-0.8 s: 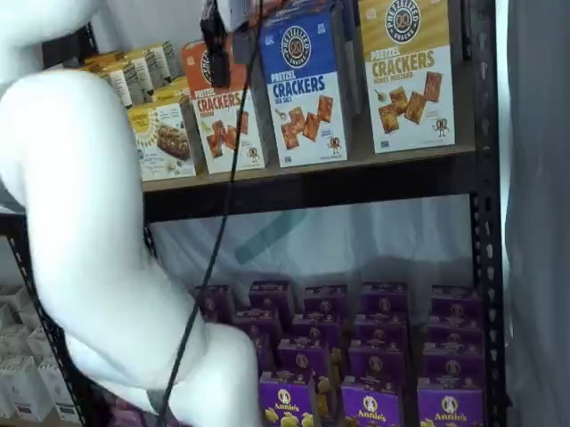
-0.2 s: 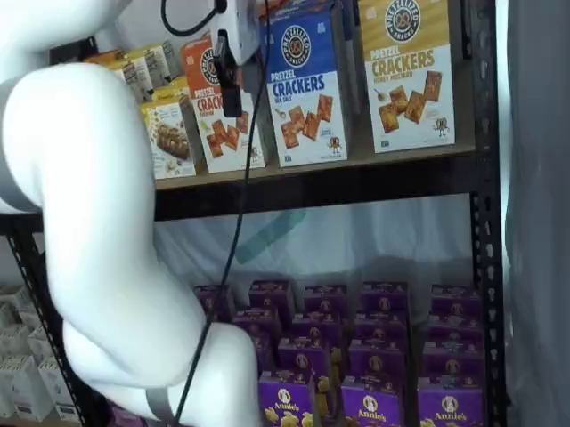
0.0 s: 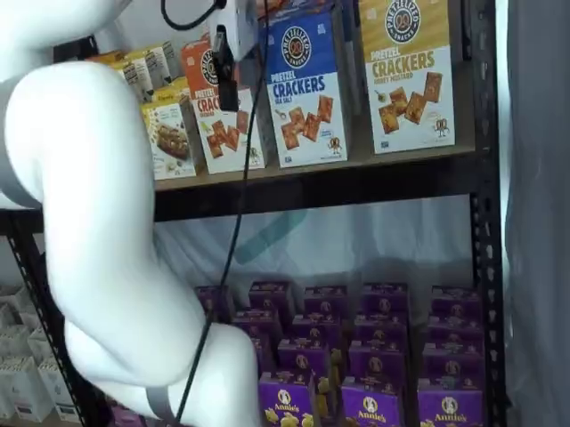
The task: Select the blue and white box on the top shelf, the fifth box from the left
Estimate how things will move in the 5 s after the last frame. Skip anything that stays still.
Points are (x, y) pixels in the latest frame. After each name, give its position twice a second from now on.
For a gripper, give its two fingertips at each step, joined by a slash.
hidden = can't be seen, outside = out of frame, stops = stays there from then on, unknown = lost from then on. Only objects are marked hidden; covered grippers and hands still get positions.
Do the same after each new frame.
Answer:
white gripper with black fingers: (229, 109)/(248, 85) (217, 78)/(238, 53) (222, 50)/(242, 26) (242, 42)/(260, 21) (257, 42)/(273, 22) (266, 45)/(281, 27) (275, 55)/(289, 37) (278, 59)/(291, 42) (280, 60)/(291, 46) (281, 62)/(290, 49) (276, 62)/(285, 50)

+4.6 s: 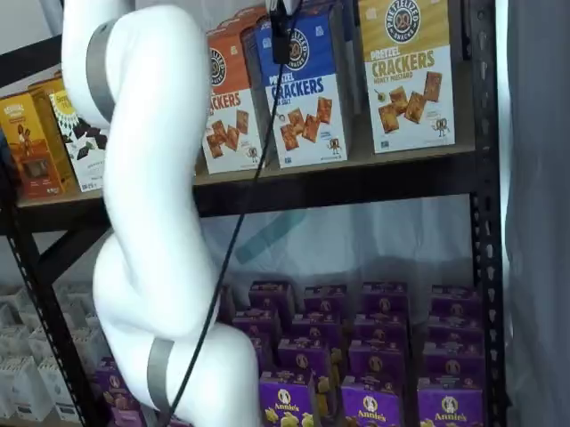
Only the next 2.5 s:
blue and white pretzel crackers box: (304, 89) (298, 91) (292, 94) (287, 96) (282, 115) (277, 139)
white gripper with black fingers: (281, 62)/(290, 50) (274, 63)/(284, 50) (267, 63)/(277, 50) (260, 63)/(271, 51) (255, 83)/(265, 69) (248, 106)/(259, 92)

